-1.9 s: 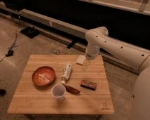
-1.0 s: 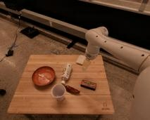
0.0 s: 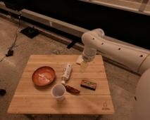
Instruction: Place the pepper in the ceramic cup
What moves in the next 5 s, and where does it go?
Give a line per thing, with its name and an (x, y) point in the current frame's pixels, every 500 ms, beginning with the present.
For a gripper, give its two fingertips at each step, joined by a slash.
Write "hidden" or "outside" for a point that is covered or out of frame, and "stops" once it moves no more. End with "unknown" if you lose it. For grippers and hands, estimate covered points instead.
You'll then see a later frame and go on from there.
robot's right gripper: (89, 62)/(81, 73) (86, 66)/(78, 78) (85, 67)/(77, 79) (82, 70)/(75, 82) (79, 72)/(72, 84) (76, 73)/(69, 86) (74, 74)/(68, 87) (74, 75)/(67, 88) (74, 75)/(67, 89) (74, 76)/(67, 89) (73, 78)/(68, 88)

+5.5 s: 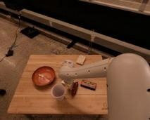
dark red pepper: (75, 89) (75, 89) (75, 89) (76, 89) (77, 88) (79, 87) (81, 85) (81, 83) (76, 82) (71, 81) (64, 82)
robot's right gripper: (73, 79)/(68, 88) (72, 79)/(67, 89) (75, 77)/(68, 90) (79, 79)/(71, 91) (83, 80)/(74, 91) (83, 82)/(76, 90) (81, 84)/(79, 87) (80, 82)/(78, 85) (77, 79)/(75, 81) (71, 80)/(69, 83) (65, 82)/(63, 85)

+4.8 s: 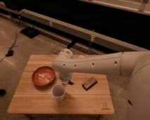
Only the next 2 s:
dark red pepper: (67, 81) (63, 83) (60, 86) (61, 86) (61, 90)
robot's right gripper: (67, 81)/(66, 84) (63, 85)/(61, 88) (60, 86)/(59, 90) (63, 82)/(56, 94) (62, 81)/(56, 94)

